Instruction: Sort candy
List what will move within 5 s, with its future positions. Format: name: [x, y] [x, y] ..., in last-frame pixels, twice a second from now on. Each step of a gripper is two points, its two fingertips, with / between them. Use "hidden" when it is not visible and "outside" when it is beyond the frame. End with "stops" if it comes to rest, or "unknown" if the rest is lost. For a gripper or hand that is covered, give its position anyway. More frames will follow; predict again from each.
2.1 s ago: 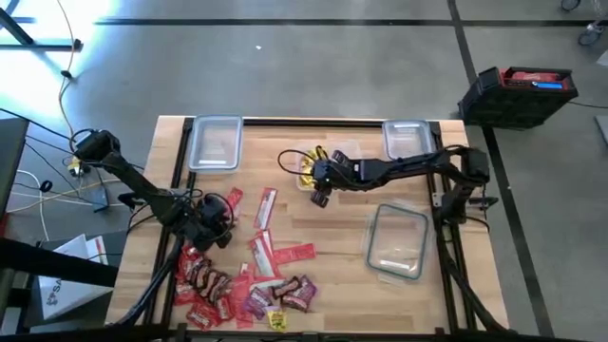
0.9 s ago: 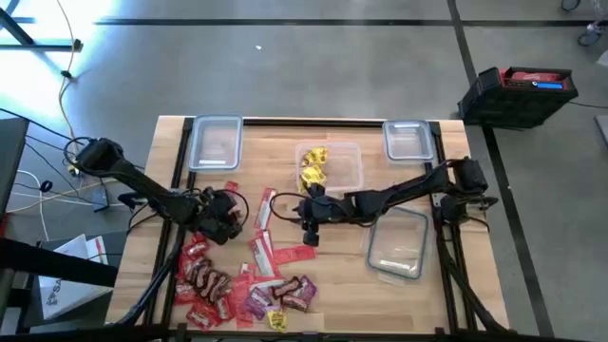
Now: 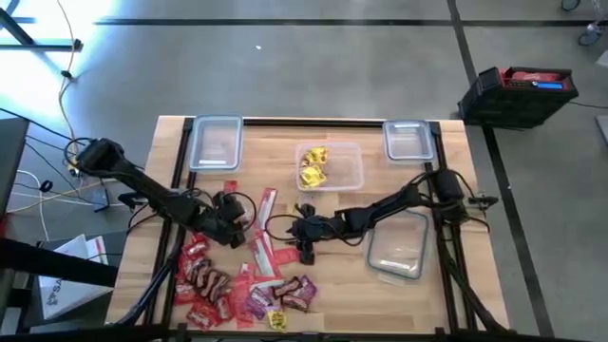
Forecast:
yellow candy packet: [244, 221] [244, 220] [255, 223] [261, 223] [284, 202] [297, 180] [307, 164] [314, 158] stops
left gripper: [243, 219]/[242, 230] [242, 218]/[241, 228] [254, 220]/[253, 227] [260, 221]/[259, 226] [283, 201]/[284, 206] [295, 180]/[296, 185] [306, 164]/[307, 169] [312, 158]/[313, 163] [313, 155]/[313, 162] [311, 154]/[312, 166] [304, 158]/[305, 170]
right gripper: [287, 230]/[287, 241] [286, 234]/[286, 245] [285, 245]/[287, 257] [300, 262]/[305, 274] [330, 241]/[332, 253] [317, 240]/[319, 250] [309, 236]/[310, 247] [308, 231]/[309, 242] [308, 230]/[309, 241] [310, 226]/[311, 238] [314, 220]/[315, 232]

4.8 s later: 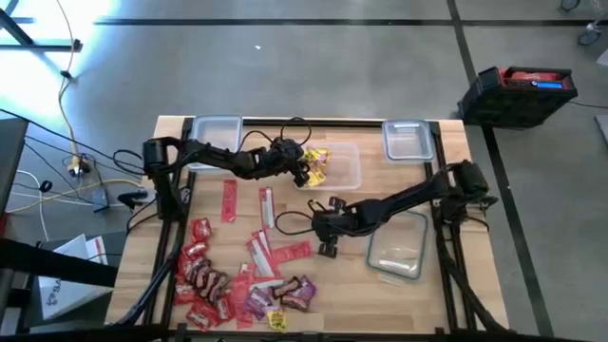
yellow candy packet: [276, 319] [276, 319] [276, 319] [276, 319] [276, 319] [276, 319] [277, 318] [280, 313] [284, 307] [292, 292] [302, 250]
left gripper: [308, 156]/[309, 168] [295, 172]/[295, 183] [265, 234]/[262, 246] [249, 290]/[244, 301] [246, 305]/[240, 315] [256, 311]/[250, 323] [267, 314]/[261, 327] [276, 310]/[271, 324] [280, 307]/[278, 314] [288, 292]/[287, 298] [299, 250]/[298, 256]
right gripper: [313, 221]/[313, 233] [316, 224]/[317, 236] [311, 250]/[312, 262] [302, 278]/[305, 291] [292, 294]/[295, 306] [286, 297]/[289, 309] [288, 297]/[291, 309] [288, 297]/[291, 309] [288, 297]/[291, 308] [299, 285]/[301, 296] [317, 264]/[319, 275]

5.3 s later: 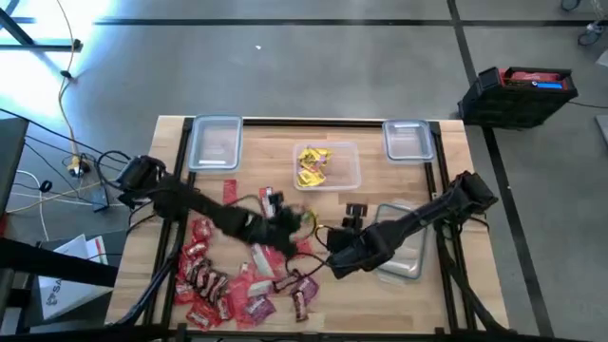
yellow candy packet: [308, 218] [320, 160] [316, 162] [313, 164] stops
left gripper: [305, 218]/[306, 223] [316, 160]/[317, 165] [313, 161]/[314, 167] [311, 160]/[311, 170] [300, 178]/[300, 190] [279, 225]/[276, 236] [259, 272]/[254, 282] [250, 286]/[243, 296] [242, 293]/[236, 304] stops
right gripper: [329, 251]/[331, 262] [322, 224]/[324, 236] [316, 201]/[317, 213] [315, 197]/[316, 209] [313, 204]/[315, 216] [311, 229]/[312, 240] [309, 253]/[311, 264] [307, 274]/[309, 288] [304, 281]/[305, 297] [302, 282]/[303, 293] [304, 282]/[305, 288]

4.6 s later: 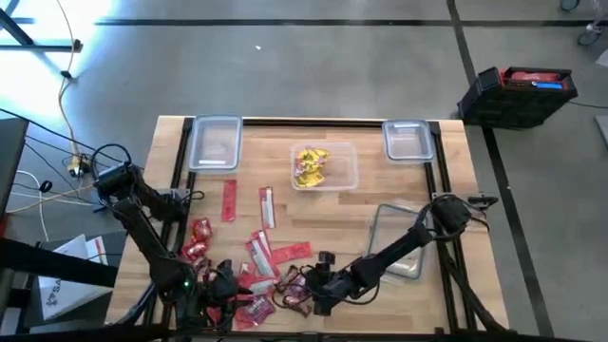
purple candy packet: [300, 287] [303, 284] hidden hidden hidden [334, 179] stops
left gripper: [239, 293]/[234, 303] [239, 293]/[234, 303] [245, 289]/[240, 301] [253, 285]/[248, 298] [256, 284]/[251, 297] [256, 284]/[251, 298] [256, 285]/[251, 298] [260, 299]/[254, 311] [261, 305]/[254, 319] [258, 307]/[250, 320] [256, 302]/[248, 317]
right gripper: [302, 282]/[303, 292] [304, 281]/[305, 288] [314, 238]/[315, 244] [325, 185]/[326, 190] [332, 172]/[334, 180] [328, 184]/[330, 196] [315, 219]/[317, 231] [314, 263]/[314, 274] [318, 281]/[318, 293] [317, 286]/[317, 298] [317, 286]/[317, 298]

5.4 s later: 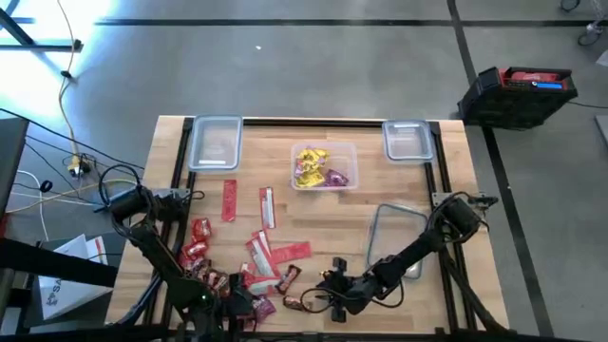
purple candy packet: [259, 309] [259, 309] [267, 311] [271, 304] [301, 248] [323, 199] [334, 173] stops
left gripper: [257, 300]/[250, 316] [257, 299]/[251, 314] [264, 304]/[260, 312] [267, 302]/[264, 309] [296, 246]/[296, 252] [318, 197]/[319, 203] [330, 170]/[331, 176] [333, 166]/[334, 177] [312, 181]/[313, 192] [278, 214]/[277, 225] [243, 252]/[238, 261]
right gripper: [317, 285]/[317, 297] [317, 284]/[317, 296] [317, 284]/[317, 296] [318, 282]/[318, 294] [324, 277]/[324, 290] [324, 271]/[323, 283] [319, 259]/[317, 272] [317, 256]/[315, 269] [321, 259]/[319, 271] stops

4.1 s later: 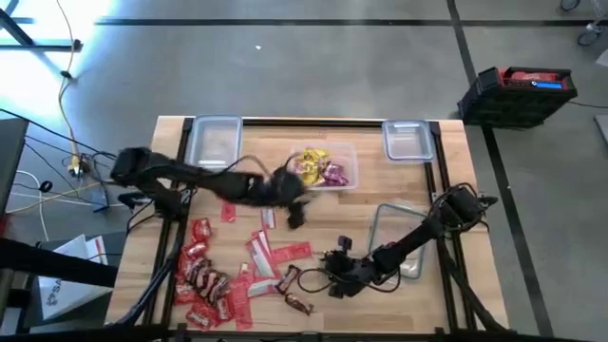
long red candy packet: [242, 308] [242, 308] [242, 308] [243, 309] [244, 314] [249, 322] stops
left gripper: [307, 184]/[308, 196] [271, 222]/[269, 232] [236, 260]/[230, 268] [211, 288]/[202, 296] [230, 281]/[221, 290] [245, 256]/[237, 267] [245, 259]/[237, 269] [232, 263]/[223, 272] [221, 236]/[211, 244] [218, 226]/[210, 235] [238, 217]/[234, 224]

